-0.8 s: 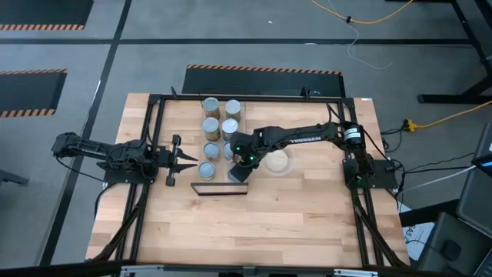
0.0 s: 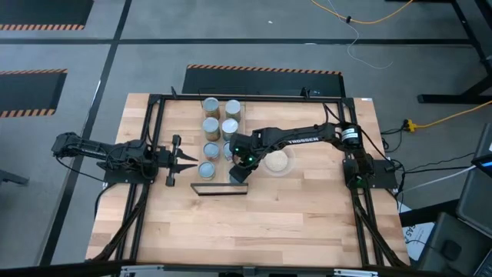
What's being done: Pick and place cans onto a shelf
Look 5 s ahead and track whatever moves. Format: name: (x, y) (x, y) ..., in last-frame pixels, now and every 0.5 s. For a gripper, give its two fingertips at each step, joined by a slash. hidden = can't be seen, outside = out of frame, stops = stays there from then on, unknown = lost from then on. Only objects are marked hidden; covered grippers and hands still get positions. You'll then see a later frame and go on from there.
robot's right gripper: (241, 175)/(243, 174) (239, 174)/(239, 173) (237, 171)/(237, 170) (237, 171)/(237, 170) (237, 171)/(237, 169) (237, 171)/(237, 169) (237, 171)/(237, 169) (237, 171)/(237, 169) (234, 170)/(234, 167) (240, 163)/(239, 161) (269, 152)/(268, 149)

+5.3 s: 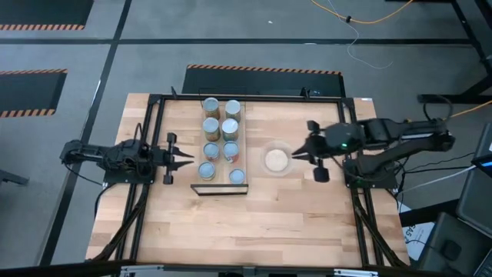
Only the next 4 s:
robot's left gripper: (194, 158)/(194, 162) (195, 156)/(194, 160) (195, 148)/(195, 152) stops
robot's right gripper: (291, 157)/(291, 154) (307, 163)/(307, 160) (316, 166)/(316, 163) (316, 171)/(315, 168) (311, 171)/(310, 168) stops

